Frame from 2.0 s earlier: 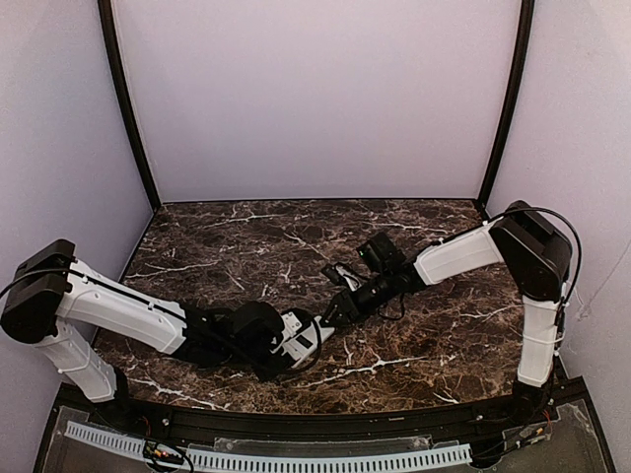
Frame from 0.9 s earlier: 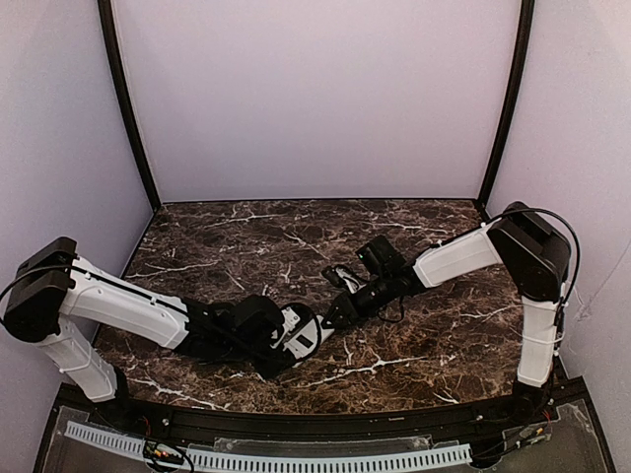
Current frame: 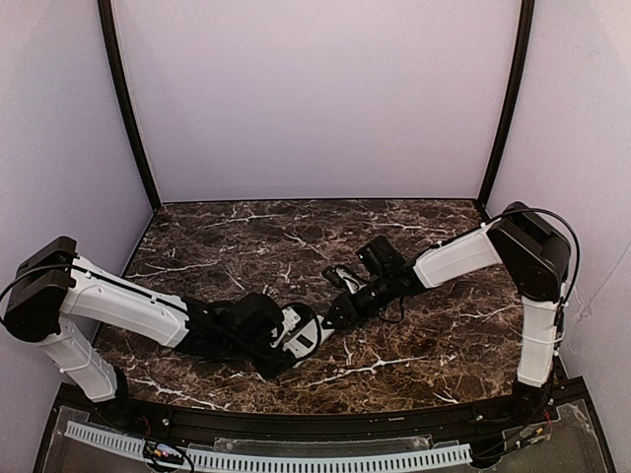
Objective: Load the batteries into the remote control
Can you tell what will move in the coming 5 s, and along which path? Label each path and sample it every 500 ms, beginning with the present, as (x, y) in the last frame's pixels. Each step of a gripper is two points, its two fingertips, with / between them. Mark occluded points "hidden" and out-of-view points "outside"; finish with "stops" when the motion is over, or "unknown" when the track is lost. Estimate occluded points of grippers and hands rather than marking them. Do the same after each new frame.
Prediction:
white battery cover: (292, 350) (292, 350) (287, 363) (282, 371) (276, 371) (271, 370) (270, 364) (275, 361) (280, 358) (285, 357) (288, 356)
robot's left gripper: (282, 348)/(296, 364) (284, 348)/(298, 365) (289, 346)/(307, 368) (260, 332)/(288, 361) (250, 349)/(273, 378) (256, 359)/(279, 386) (259, 359)/(279, 379) (261, 357)/(276, 374) (272, 351)/(284, 371) (270, 348)/(279, 369) (277, 349)/(285, 369)
robot's right gripper: (323, 326)/(330, 325) (323, 326)/(330, 325) (321, 328)/(328, 327) (322, 329)/(330, 328) (327, 340)/(334, 338) (329, 343)/(337, 342) (329, 343)/(337, 342) (329, 343)/(337, 342) (327, 342)/(338, 340) (330, 333)/(343, 331) (333, 333)/(344, 332)

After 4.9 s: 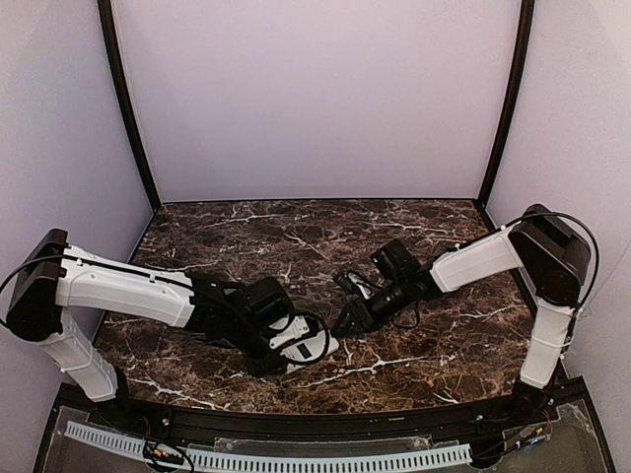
white battery cover: (288, 356) (288, 357) (289, 358) (289, 358) (289, 358) (282, 361) (274, 365) (273, 364) (273, 364) (278, 358) (285, 356)
robot's left gripper: (275, 351)/(284, 371) (276, 350)/(284, 370) (277, 349)/(286, 369) (279, 351)/(287, 371) (278, 351)/(288, 374) (273, 341)/(288, 373) (256, 342)/(273, 374) (265, 349)/(279, 379) (267, 355)/(278, 380) (270, 356)/(279, 376) (282, 345)/(292, 365)
robot's right gripper: (333, 333)/(344, 332) (333, 333)/(343, 332) (333, 333)/(342, 332) (333, 333)/(342, 332) (333, 334)/(342, 333) (333, 334)/(343, 333) (336, 329)/(346, 328) (325, 320)/(331, 318) (306, 336)/(310, 336) (301, 339)/(305, 339) (302, 339)/(304, 339)

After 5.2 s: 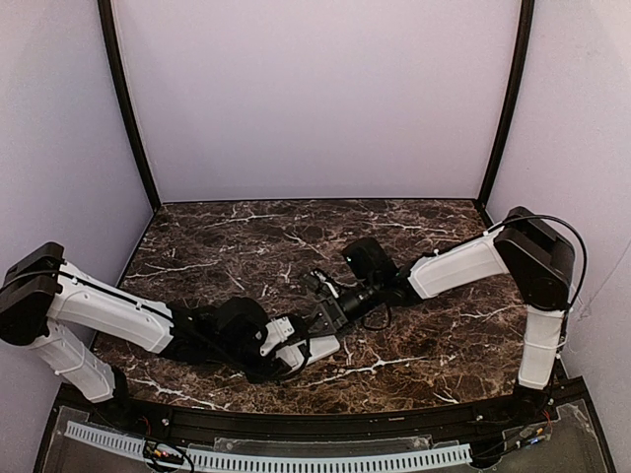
robot's right gripper: (300, 336)/(301, 336) (297, 345)/(297, 345) (296, 345)/(297, 345) (297, 346)/(298, 347) (297, 353)/(298, 353) (295, 359)/(295, 359) (290, 358)/(290, 358) (298, 351)/(303, 352) (307, 337)/(312, 337) (323, 321)/(330, 323) (326, 322)/(334, 323)

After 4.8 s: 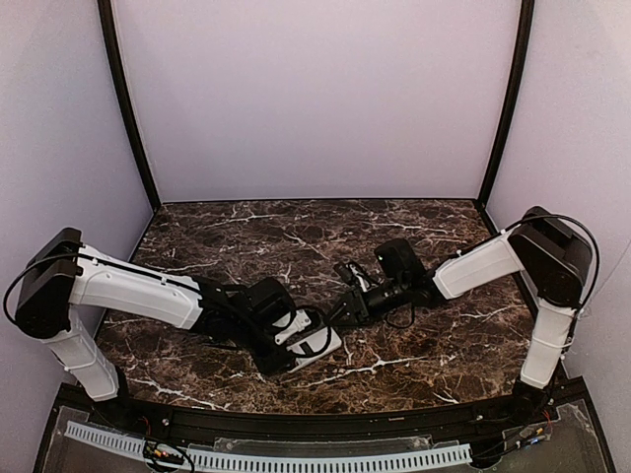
white battery cover: (292, 353) (293, 353) (290, 353) (288, 354) (287, 355) (284, 355) (282, 356) stops
robot's left gripper: (282, 349)/(293, 369) (282, 347)/(296, 370) (277, 339)/(294, 366) (277, 331)/(295, 360) (266, 331)/(286, 362) (266, 335)/(283, 362) (268, 341)/(287, 372) (267, 343)/(284, 373) (272, 350)/(286, 379) stops

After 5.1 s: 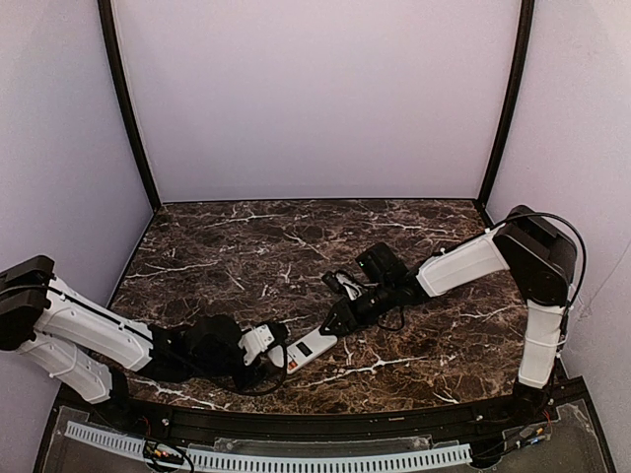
white battery cover: (277, 356) (284, 357) (284, 360) (284, 362) stops

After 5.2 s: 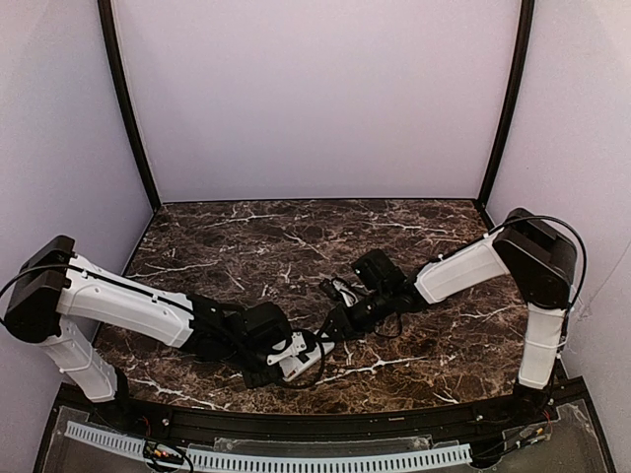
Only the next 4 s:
white battery cover: (288, 366) (286, 367) (283, 368) (285, 370) (286, 370) (286, 371) (286, 371) (282, 373) (277, 374)
robot's left gripper: (274, 359)/(280, 378) (273, 356)/(281, 382) (265, 348)/(282, 382) (272, 349)/(294, 370) (274, 352)/(293, 368) (270, 356)/(287, 368) (276, 364)/(290, 375) stops

